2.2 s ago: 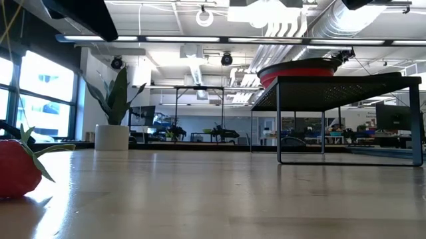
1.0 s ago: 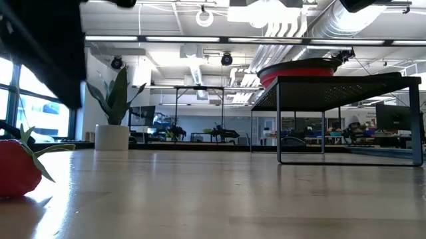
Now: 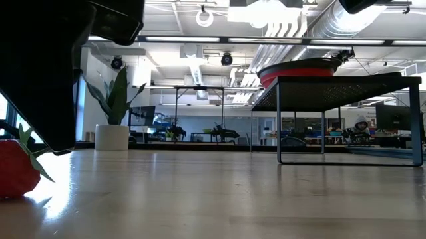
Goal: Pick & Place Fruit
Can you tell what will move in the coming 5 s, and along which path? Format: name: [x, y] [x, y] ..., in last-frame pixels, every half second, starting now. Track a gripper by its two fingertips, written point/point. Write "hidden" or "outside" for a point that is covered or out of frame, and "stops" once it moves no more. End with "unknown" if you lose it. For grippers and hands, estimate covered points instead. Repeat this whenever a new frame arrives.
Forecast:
red toy strawberry: [13, 167] [13, 167] [13, 167] [13, 167] [13, 166] [8, 165] [2, 166] [14, 160] [91, 130] [191, 69] [237, 29]
robot's left gripper: [66, 150]/[69, 145] [63, 178]/[67, 182] [63, 179]/[68, 182] [63, 181]/[69, 183] [59, 182]/[67, 183] [62, 182]/[67, 183] [64, 183]/[65, 183] [64, 184]/[64, 184] [148, 117]/[148, 117] [229, 58]/[229, 58] [255, 25]/[255, 25]

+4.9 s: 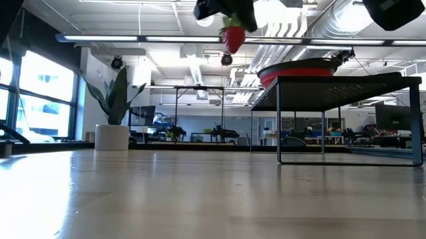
red toy strawberry: [233, 35] [254, 3] [273, 19] hidden hidden hidden hidden hidden hidden hidden hidden
robot's left gripper: [250, 34]/[250, 34] outside outside [284, 36]/[284, 35] [282, 34]/[282, 34] [304, 15]/[304, 15] [304, 15]/[304, 15] [311, 55]/[311, 55] [283, 67]/[283, 67] [284, 65]/[284, 65] [264, 68]/[264, 68]

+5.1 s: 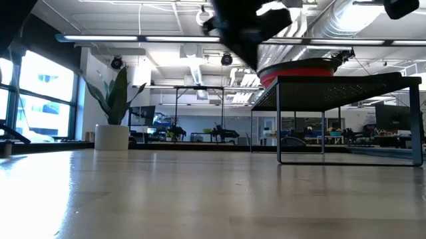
robot's left gripper: [257, 68]/[257, 68] [250, 50]/[250, 50] [267, 49]/[267, 49] [292, 57]/[292, 57] [291, 64]/[293, 64] [287, 68]/[307, 59] [297, 83]/[321, 71] [294, 85]/[318, 77] [295, 92]/[317, 85] stops

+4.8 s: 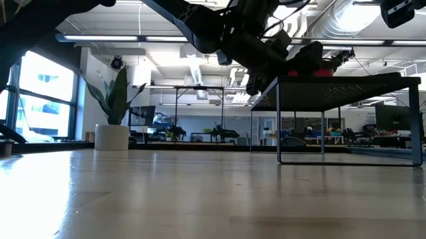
robot's left gripper: [294, 95]/[316, 88] [301, 95]/[317, 89] [311, 93]/[322, 88] [315, 88]/[326, 83] [315, 71]/[326, 66] [322, 39]/[333, 32] [297, 39]/[306, 34] [279, 54]/[287, 49] [278, 58]/[289, 50] [277, 58]/[290, 47] [283, 55]/[296, 43]

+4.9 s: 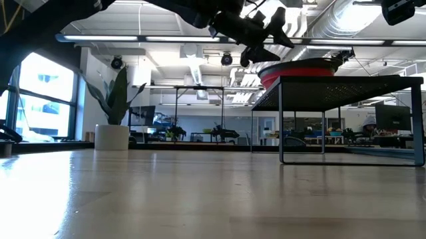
robot's left gripper: [280, 57]/[293, 45] [284, 53]/[297, 41] [291, 34]/[303, 22] [235, 22]/[240, 8] [191, 5]/outside outside outside outside outside outside outside

